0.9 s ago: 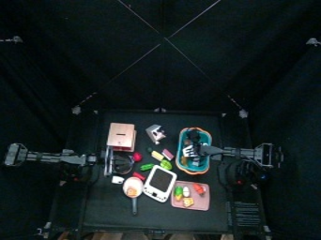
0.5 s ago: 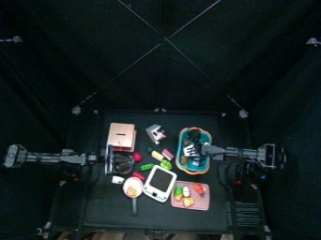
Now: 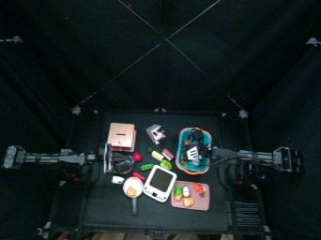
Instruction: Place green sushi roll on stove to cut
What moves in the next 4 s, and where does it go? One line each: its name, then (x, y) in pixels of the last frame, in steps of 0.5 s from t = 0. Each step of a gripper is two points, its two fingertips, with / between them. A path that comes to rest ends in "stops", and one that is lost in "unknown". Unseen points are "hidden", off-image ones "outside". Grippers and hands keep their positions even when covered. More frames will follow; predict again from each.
white slotted spatula: (195, 154) (184, 165) (169, 175) (163, 178) stops
right gripper: (194, 151)/(194, 155) (184, 162)/(185, 166) (169, 172)/(170, 176) (164, 175)/(165, 179) (163, 175)/(164, 179) (163, 175)/(164, 179) (162, 175)/(164, 179) (162, 175)/(164, 179) (161, 173)/(164, 182)

